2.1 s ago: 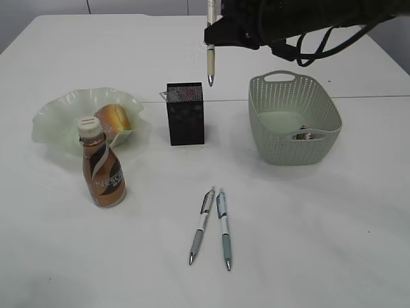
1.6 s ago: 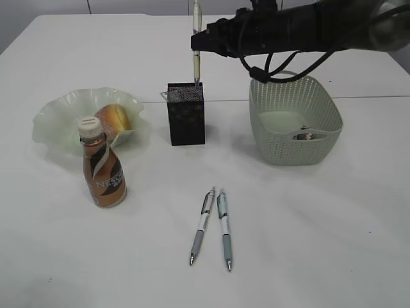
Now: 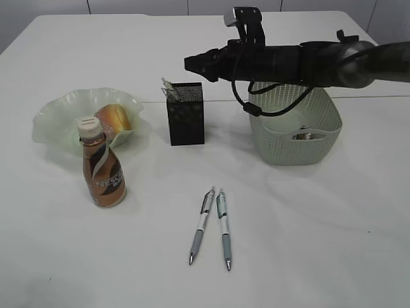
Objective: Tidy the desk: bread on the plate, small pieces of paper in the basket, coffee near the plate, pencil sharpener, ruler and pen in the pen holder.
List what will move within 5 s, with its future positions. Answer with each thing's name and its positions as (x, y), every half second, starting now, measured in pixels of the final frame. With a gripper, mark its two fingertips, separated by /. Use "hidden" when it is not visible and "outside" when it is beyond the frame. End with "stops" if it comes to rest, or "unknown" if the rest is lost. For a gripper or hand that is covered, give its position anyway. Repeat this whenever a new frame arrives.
light blue pen: (224, 229) (224, 229) (224, 229) (224, 229) (224, 229) (224, 229) (224, 229) (224, 229) (224, 229) (225, 228) (232, 189)
robot's left gripper: outside outside outside/(2, 187) outside/(4, 181) outside/(8, 171) stops
robot's right gripper: (187, 64)/(196, 61) (208, 64)/(222, 65) (211, 113)/(230, 111) (218, 159)/(239, 158) (201, 211)/(222, 208) (209, 213)/(229, 208) (213, 223)/(232, 218) (214, 225)/(232, 220) (213, 226)/(230, 222) (219, 224)/(223, 223) (231, 193)/(235, 192)

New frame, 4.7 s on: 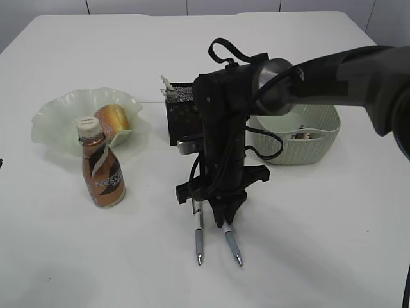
light blue pen: (226, 227) (235, 168) (233, 80) (219, 34) (203, 38) (195, 58) (190, 83) (186, 98) hidden hidden (186, 98)
robot's left gripper: outside/(9, 169) outside/(9, 169) outside/(8, 173) outside/(10, 169) outside/(15, 174) outside/(12, 175) outside/(9, 179) outside/(7, 182) outside/(8, 181) outside/(18, 168) outside/(18, 168)
robot's right gripper: (219, 223)/(224, 221) (234, 165)/(238, 164) (230, 76)/(233, 78) (215, 21)/(217, 22) (203, 43)/(205, 42) (190, 54)/(192, 53) (187, 71)/(196, 66) (203, 46)/(216, 47) (205, 99)/(227, 100) (174, 170)/(197, 169) (184, 191)/(206, 189)

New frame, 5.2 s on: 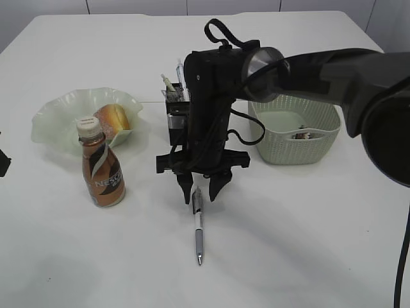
white pen with grey grip: (199, 225) (199, 225) (200, 224) (203, 223) (210, 174) (218, 118) (218, 81) (209, 64) (202, 54) (200, 65) (191, 84)
robot's left gripper: outside/(18, 168) outside/(18, 167) outside/(18, 167) outside/(19, 164) outside/(19, 164) outside/(19, 164) outside/(19, 166) outside/(15, 176) outside/(9, 183) stops
robot's right gripper: (185, 199)/(207, 197) (187, 208)/(209, 205) (193, 208)/(205, 206) (196, 207)/(201, 206) (196, 175)/(200, 174) (211, 118)/(215, 119) (211, 36)/(213, 38) (205, 22)/(207, 22) (202, 32)/(204, 32) (200, 47)/(202, 46) (189, 56)/(196, 54)

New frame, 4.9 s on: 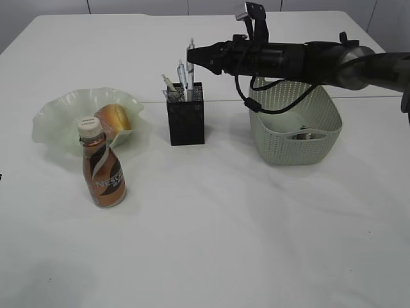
light blue pen: (186, 98) (190, 105) stops
white pen with grey grip: (190, 80) (195, 100) stops
robot's left gripper: outside/(8, 183) outside/(8, 183) outside/(8, 183) outside outside outside stops
robot's right gripper: (190, 55)/(195, 54) (200, 53)/(212, 54) (281, 62)/(301, 61) (341, 79)/(366, 76) outside outside outside stops

